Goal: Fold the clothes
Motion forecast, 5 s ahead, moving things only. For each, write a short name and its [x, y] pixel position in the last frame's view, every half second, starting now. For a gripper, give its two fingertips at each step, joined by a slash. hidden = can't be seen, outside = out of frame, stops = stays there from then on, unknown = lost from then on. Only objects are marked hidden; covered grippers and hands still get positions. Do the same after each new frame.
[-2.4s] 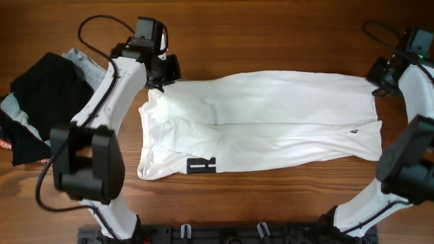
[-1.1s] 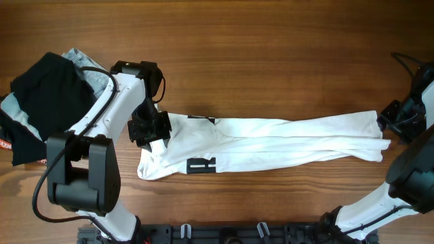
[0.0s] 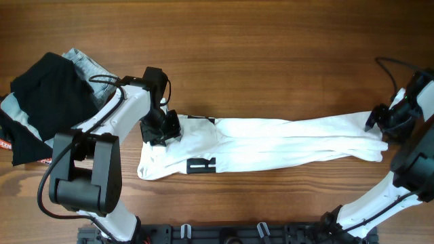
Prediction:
white t-shirt with black print: [248, 144] [248, 138] [247, 130] [247, 122] [247, 121] [247, 122] [247, 125] [241, 126] [230, 125] [226, 125] [226, 125]
robot's left gripper: [166, 145]/[178, 141] [169, 127]/[180, 122] [156, 100]/[167, 94] [207, 106]/[219, 104] [209, 111]/[211, 111] [198, 113]/[214, 111] [186, 107]/[203, 103] [184, 108]/[201, 105] [172, 110]/[188, 105] stops
robot's right gripper: [366, 131]/[386, 142] [365, 130]/[368, 132] [358, 114]/[361, 117] [356, 115]/[360, 118] [356, 115]/[360, 118] [355, 115]/[362, 120] [363, 129]/[369, 131] [366, 118]/[367, 119] [284, 109]/[286, 109] [246, 112]/[258, 111] [252, 121]/[264, 120]

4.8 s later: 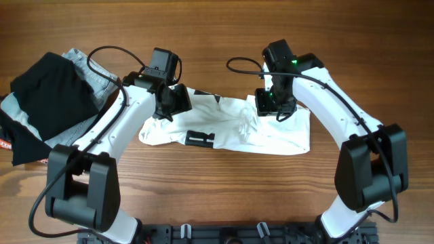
white t-shirt with black print: [226, 125] [226, 125] [225, 125] [224, 126] [224, 126] [224, 125] [224, 120] [222, 118] [219, 117] [221, 118] [208, 115]
robot's left gripper: [171, 110]/[187, 105] [171, 111]/[187, 106] [171, 111]/[187, 106] [170, 112]/[187, 107] [170, 113]/[186, 108] [170, 113]/[186, 108] [170, 114]/[186, 109] [153, 112]/[180, 102] [146, 117]/[171, 111] [169, 120]/[169, 120] [136, 103]/[137, 103]
robot's right gripper: [258, 113]/[270, 113] [247, 124]/[256, 124] [252, 141]/[252, 141] [235, 142]/[241, 141] [259, 129]/[268, 128] [273, 149]/[282, 150] [290, 122]/[304, 123] [293, 134]/[308, 134] [292, 127]/[307, 128] [291, 127]/[307, 128] [313, 125]/[329, 128]

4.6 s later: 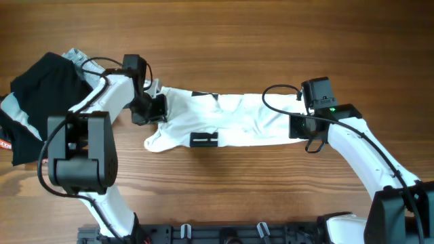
white t-shirt with black print: [221, 119] [205, 115] [235, 119] [236, 118] stops
robot's left gripper: [164, 121]/[165, 121] [146, 102]/[147, 102] [237, 105]/[239, 105] [249, 102]/[253, 102] [234, 94]/[239, 93] [187, 90]/[196, 87] [188, 93]/[196, 90] stops
robot's right gripper: [292, 127]/[307, 128] [314, 125]/[330, 128] [311, 125]/[327, 128] [310, 126]/[325, 129] [298, 121]/[312, 123] [242, 109]/[254, 101] [258, 102]/[258, 102] [241, 107]/[249, 102] [246, 105]/[246, 105] [285, 91]/[296, 89] [255, 121]/[263, 118]

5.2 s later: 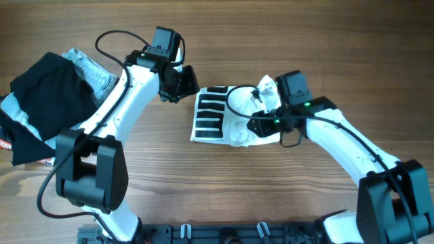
white t-shirt with black print: [237, 115] [237, 115] [237, 115] [237, 115] [237, 115] [237, 115] [240, 114] [253, 114] [253, 114] [253, 114] [257, 112]
robot's left gripper: [186, 94]/[198, 89] [186, 94]/[198, 89] [186, 94]/[198, 89] [186, 94]/[198, 90] [186, 94]/[198, 90] [186, 94]/[198, 90] [186, 95]/[198, 90] [186, 95]/[198, 91] [212, 116]/[225, 114] [215, 119]/[227, 118] [215, 118]/[228, 117]
robot's right gripper: [248, 126]/[255, 124] [249, 134]/[256, 132] [244, 130]/[251, 129] [250, 129]/[258, 130] [251, 119]/[259, 121] [257, 127]/[263, 129] [266, 122]/[266, 122] [285, 116]/[295, 117] [274, 127]/[282, 125] [283, 129]/[291, 129] [289, 127]/[289, 127]

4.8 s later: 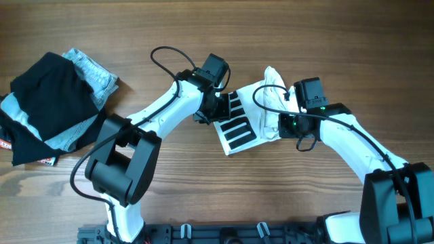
white t-shirt with black print: [253, 114] [264, 110] [263, 110] [262, 109] [262, 109] [263, 109] [264, 108] [263, 108] [267, 104] stops
robot's left gripper: [215, 118]/[228, 117] [215, 117]/[229, 115] [216, 120]/[228, 119] [216, 120]/[229, 119] [216, 120]/[229, 119] [216, 120]/[229, 119] [211, 106]/[225, 103] [219, 103]/[236, 101] [220, 134]/[231, 133] [220, 77]/[245, 78] [235, 80]/[254, 81]
robot's right gripper: [283, 127]/[285, 127] [304, 98]/[306, 98] [291, 111]/[295, 110] [281, 119]/[285, 118] [284, 124]/[284, 124] [305, 91]/[309, 91] [302, 105]/[305, 105] [288, 120]/[291, 120] [295, 90]/[300, 90] [296, 107]/[303, 107] [305, 110]/[314, 109]

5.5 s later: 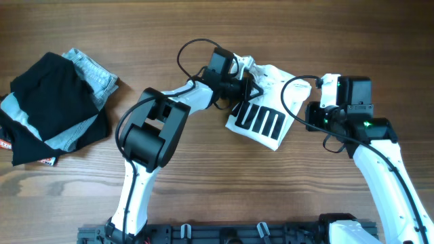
white t-shirt with black print: [267, 104] [222, 76] [89, 69] [56, 83] stops
robot's left gripper: [261, 92]/[263, 92] [214, 61]/[215, 60] [80, 51]/[81, 50] [1, 97]/[28, 70] [93, 71]/[123, 59] [99, 123]/[134, 111] [83, 164]/[126, 157] [89, 174]/[130, 166] stops
robot's right gripper: [306, 110]/[315, 109] [306, 110]/[315, 109] [306, 110]/[316, 109] [306, 110]/[316, 109] [290, 80]/[323, 77] [308, 108]/[345, 109] [320, 133]/[360, 134] [319, 137]/[360, 138] [312, 121]/[352, 116] [304, 127]/[341, 123] [304, 127]/[341, 123]

